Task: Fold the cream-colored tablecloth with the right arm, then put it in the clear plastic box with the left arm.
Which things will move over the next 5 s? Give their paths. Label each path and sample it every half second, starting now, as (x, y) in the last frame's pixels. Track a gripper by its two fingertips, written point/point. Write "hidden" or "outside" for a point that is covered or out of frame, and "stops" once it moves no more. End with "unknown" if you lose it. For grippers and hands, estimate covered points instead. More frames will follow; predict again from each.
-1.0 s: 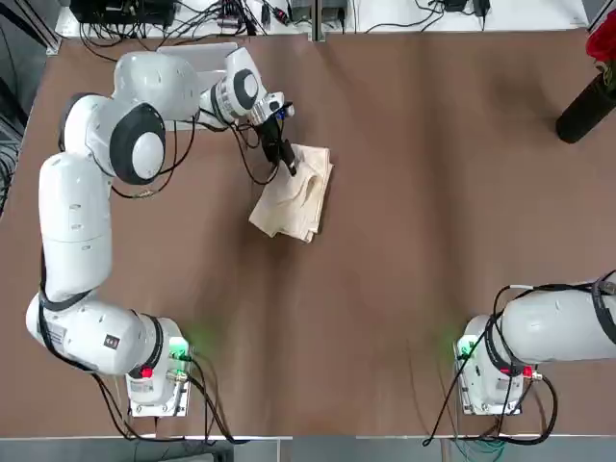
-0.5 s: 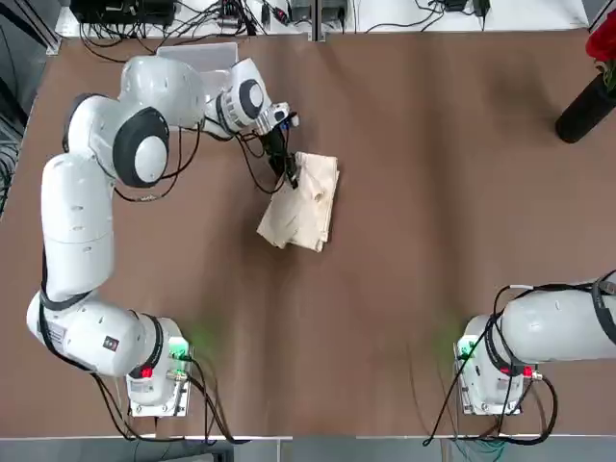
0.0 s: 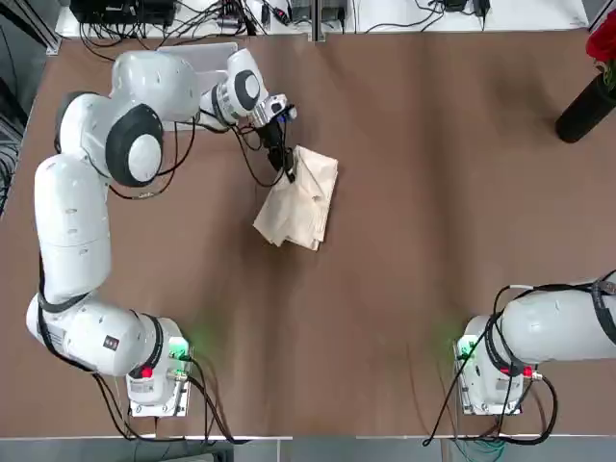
cream-colored tablecloth: (299, 199) (282, 177) (263, 153) (237, 119) (207, 95) (192, 73) (193, 61) (188, 55) (188, 63) (187, 73) (184, 77)
left gripper: (292, 182)/(295, 179) (275, 156)/(278, 153) (256, 129)/(260, 126) (230, 97)/(234, 95) (202, 75)/(206, 73) (189, 55)/(193, 52) (191, 42)/(195, 40) (189, 39)/(192, 38) (192, 48)/(196, 46) (192, 57)/(196, 56) (187, 62)/(191, 61)

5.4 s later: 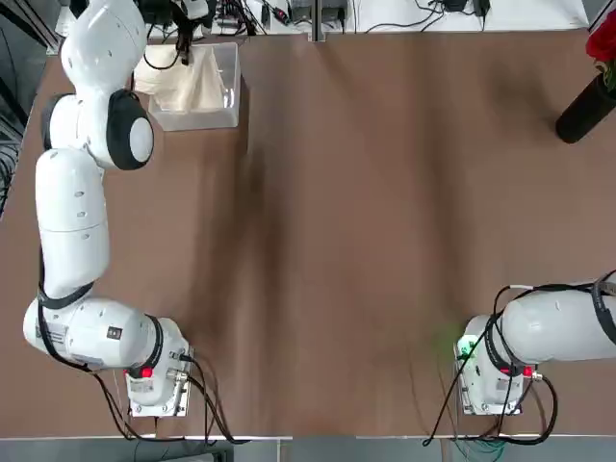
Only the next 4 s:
cream-colored tablecloth: (181, 81) (183, 90) (185, 89) (187, 87) (191, 84) stops
left gripper: (184, 65)/(188, 64) (186, 76)/(190, 75) (191, 77)/(195, 76) (197, 76)/(201, 73) (200, 52)/(205, 46) (201, 30)/(206, 22) outside outside outside

